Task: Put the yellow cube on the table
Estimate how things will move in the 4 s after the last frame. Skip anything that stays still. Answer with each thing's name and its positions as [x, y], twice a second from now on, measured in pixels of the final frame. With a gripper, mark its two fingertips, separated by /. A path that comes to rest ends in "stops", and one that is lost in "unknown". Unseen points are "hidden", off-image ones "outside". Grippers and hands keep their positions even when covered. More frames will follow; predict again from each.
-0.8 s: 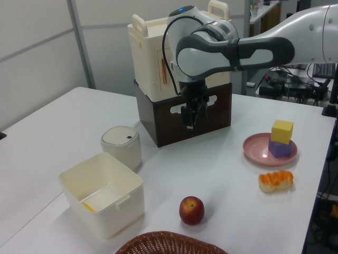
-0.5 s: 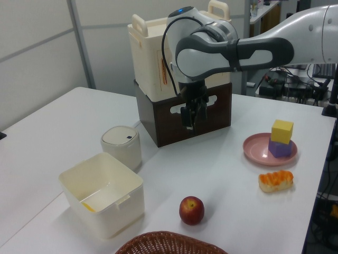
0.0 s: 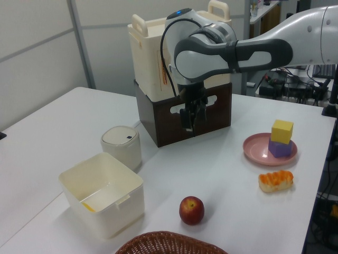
yellow cube: [282, 132] [282, 132] [282, 132] [282, 132] [282, 132] [282, 132] [277, 128] [262, 126] [236, 132]
gripper: [203, 120]/[193, 135] [204, 120]/[194, 136] [223, 108]/[213, 122] [253, 96]/[245, 108] [275, 106]/[269, 117] [281, 119]/[276, 130] [283, 123]/[281, 129] [266, 113]/[265, 119] [233, 122]/[227, 133]

